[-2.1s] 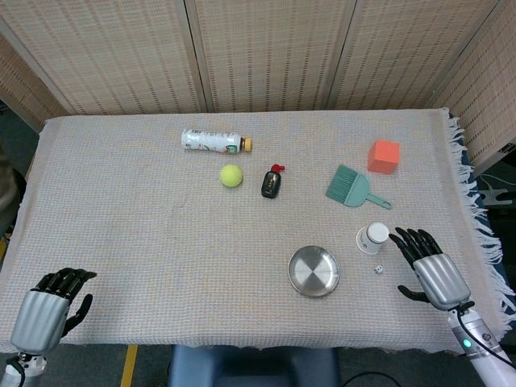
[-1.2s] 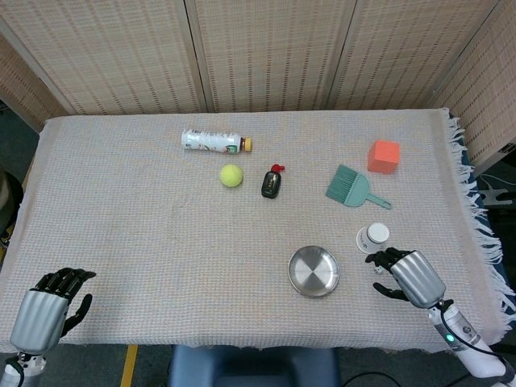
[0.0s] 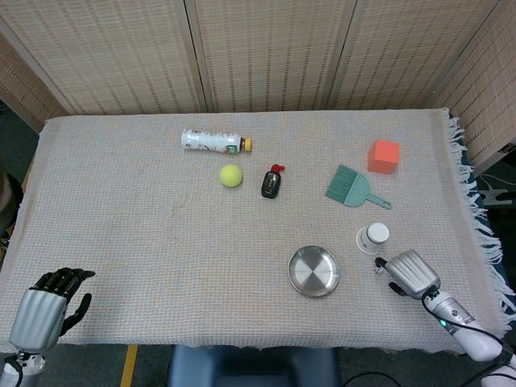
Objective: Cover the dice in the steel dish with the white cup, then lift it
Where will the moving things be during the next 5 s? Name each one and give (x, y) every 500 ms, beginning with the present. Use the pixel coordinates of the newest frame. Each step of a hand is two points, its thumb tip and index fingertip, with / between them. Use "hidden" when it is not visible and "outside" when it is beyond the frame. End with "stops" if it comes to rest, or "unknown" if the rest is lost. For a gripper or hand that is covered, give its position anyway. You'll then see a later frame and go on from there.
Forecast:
small white die: (379, 269) (379, 269) (381, 271) (381, 271) (382, 273) (362, 272) (339, 275) (324, 282) stops
right robot hand: (389, 284)/(377, 265) (384, 280)/(376, 264) (381, 280)/(373, 265) (383, 278)/(377, 266) (384, 278)/(380, 268) (363, 276)/(361, 267) (348, 273)/(342, 260) (345, 271)/(332, 249) (367, 259)/(353, 231) (379, 252)/(366, 226) (377, 250)/(366, 227)

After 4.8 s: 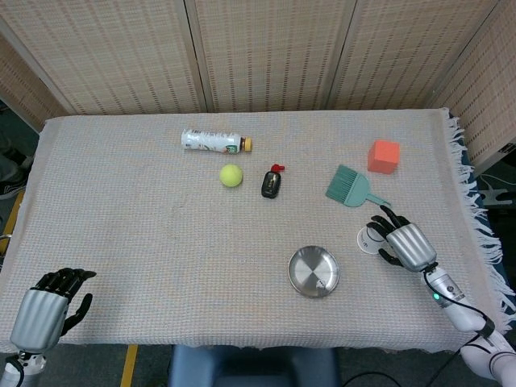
white paper cup: (373, 238) (373, 238) (376, 237) (371, 240) (343, 253) (321, 266) (315, 270) (311, 271) (314, 268) (321, 277) (321, 270)
right robot hand: (379, 250)/(367, 225) (374, 250)/(364, 230) (374, 248)/(368, 234) (367, 249)/(365, 238) (341, 261)/(340, 250) (319, 273)/(317, 262) (313, 277)/(311, 266) (309, 277)/(306, 267) (311, 275)/(310, 264) (317, 282)/(314, 272) (312, 277)/(310, 268)

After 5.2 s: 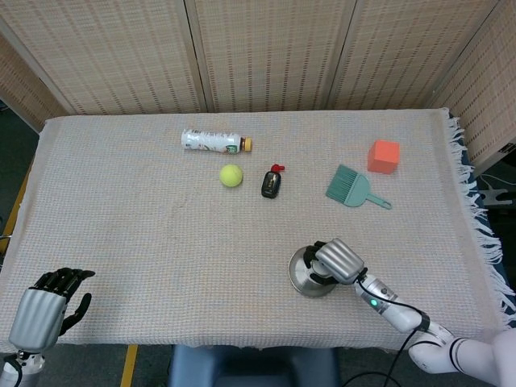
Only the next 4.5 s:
white paper cup: (321, 267) (319, 268) (323, 263) (330, 257) (331, 256) (320, 268) (332, 256) (360, 248) (376, 247) (380, 246)
round steel dish: (314, 271) (316, 267) (319, 266) (321, 265) stops
right robot hand: (310, 275)/(308, 266) (310, 275)/(310, 268) (313, 271)/(315, 264) (318, 264)/(320, 258) (318, 262)/(321, 257) (309, 273)/(313, 267) (318, 262)/(321, 257) (343, 252)/(347, 248) (363, 251)/(360, 237) (378, 264)/(368, 224)

